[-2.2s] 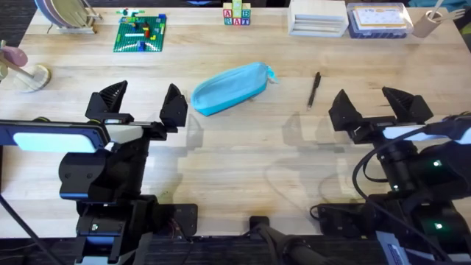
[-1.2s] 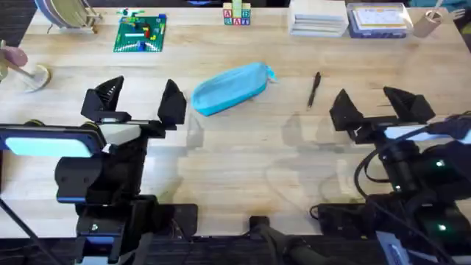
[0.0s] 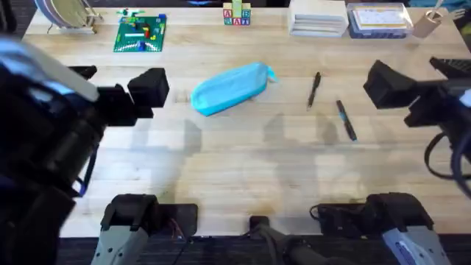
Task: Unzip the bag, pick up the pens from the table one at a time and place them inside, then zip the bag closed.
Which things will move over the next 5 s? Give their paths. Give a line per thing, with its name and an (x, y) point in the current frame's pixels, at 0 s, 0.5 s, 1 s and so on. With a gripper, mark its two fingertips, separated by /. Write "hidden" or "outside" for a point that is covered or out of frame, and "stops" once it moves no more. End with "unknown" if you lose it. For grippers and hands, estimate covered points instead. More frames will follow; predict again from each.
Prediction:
robot's left gripper: (96, 68)/(149, 67) (103, 57)/(153, 57) (118, 63)/(163, 63) (122, 72)/(166, 72) (122, 72)/(166, 73) (122, 72)/(166, 73) (123, 72)/(167, 76) (156, 64)/(191, 86) (166, 64)/(192, 87) (175, 73)/(195, 92) (176, 71)/(190, 98)
robot's right gripper: (381, 59)/(435, 57) (367, 52)/(416, 50) (356, 46)/(402, 45) (350, 49)/(392, 48) stops

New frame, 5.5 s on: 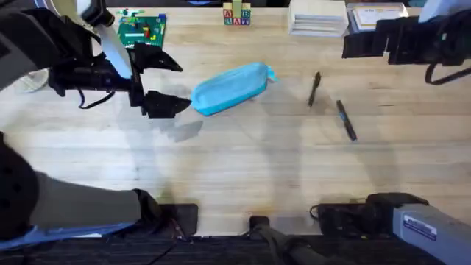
robot's left gripper: (181, 69)/(191, 97) (188, 72)/(196, 98) (200, 71)/(206, 99) (201, 74)/(206, 102) (203, 87)/(203, 88) stops
robot's right gripper: (350, 49)/(393, 48) (350, 49)/(393, 48) (350, 49)/(393, 48) (350, 49)/(393, 48) (350, 49)/(393, 48) (350, 49)/(393, 48) (332, 52)/(369, 48) (308, 66)/(334, 58) (294, 63)/(314, 51) (287, 70)/(302, 55) (278, 71)/(291, 51)

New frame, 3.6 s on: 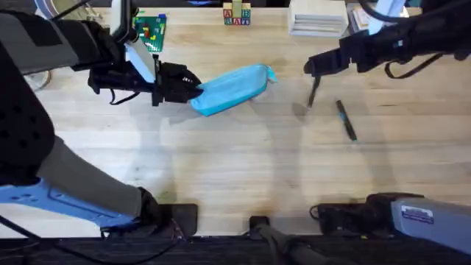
robot's right gripper: (305, 67)/(330, 58) (292, 63)/(311, 50) (285, 70)/(300, 55) (278, 71)/(291, 50) (275, 77)/(287, 57) (271, 77)/(283, 58) (264, 80)/(275, 64) (266, 78)/(274, 66) (266, 79)/(273, 68) (266, 79)/(272, 69) (264, 79)/(269, 71)

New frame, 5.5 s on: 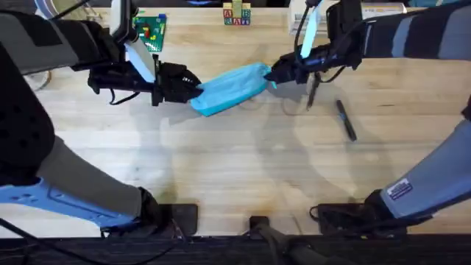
robot's right gripper: (265, 75)/(266, 73) (266, 74)/(266, 74) (274, 68)/(274, 68) (278, 71)/(278, 71) (277, 68)/(277, 68) (275, 63)/(275, 63) (265, 67)/(265, 67) (253, 72)/(253, 72) (238, 82)/(238, 82) (225, 82)/(225, 82) (210, 86)/(210, 86)

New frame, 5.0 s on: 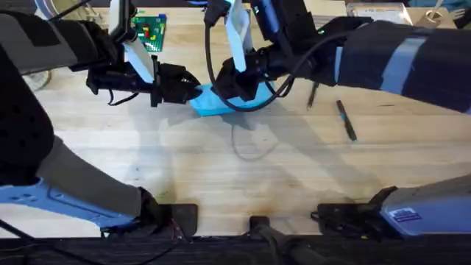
robot's left gripper: (203, 88)/(203, 88) (203, 88)/(203, 88) (203, 88)/(203, 88) (203, 88)/(203, 88) (203, 88)/(203, 88) (203, 88)/(203, 88) (203, 88)/(203, 88) (203, 88)/(203, 88) (201, 75)/(206, 102) (201, 75)/(206, 103) (188, 74)/(194, 105)
robot's right gripper: (210, 86)/(210, 86) (196, 90)/(196, 90) (192, 89)/(193, 89) (194, 91)/(194, 91) (191, 97)/(195, 88) (181, 115)/(192, 84) (198, 92)/(213, 60) (234, 85)/(251, 57) (257, 79)/(278, 49) (263, 72)/(286, 38) (264, 75)/(287, 41)

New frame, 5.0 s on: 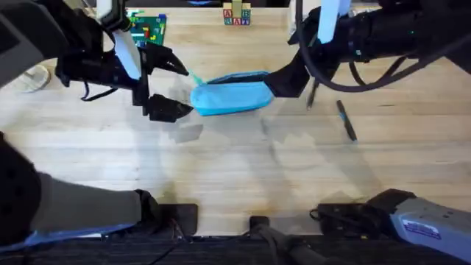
robot's left gripper: (188, 74)/(194, 105) (180, 74)/(189, 110) (164, 80)/(185, 106) (151, 74)/(181, 97) stops
robot's right gripper: (264, 75)/(287, 41) (273, 71)/(300, 37) (287, 73)/(301, 55) (295, 64)/(295, 64) (287, 62)/(287, 62) (270, 68)/(270, 68) (265, 77)/(265, 77) (261, 83)/(261, 83) (260, 85)/(260, 85) (255, 90)/(255, 90) (256, 105)/(253, 75)

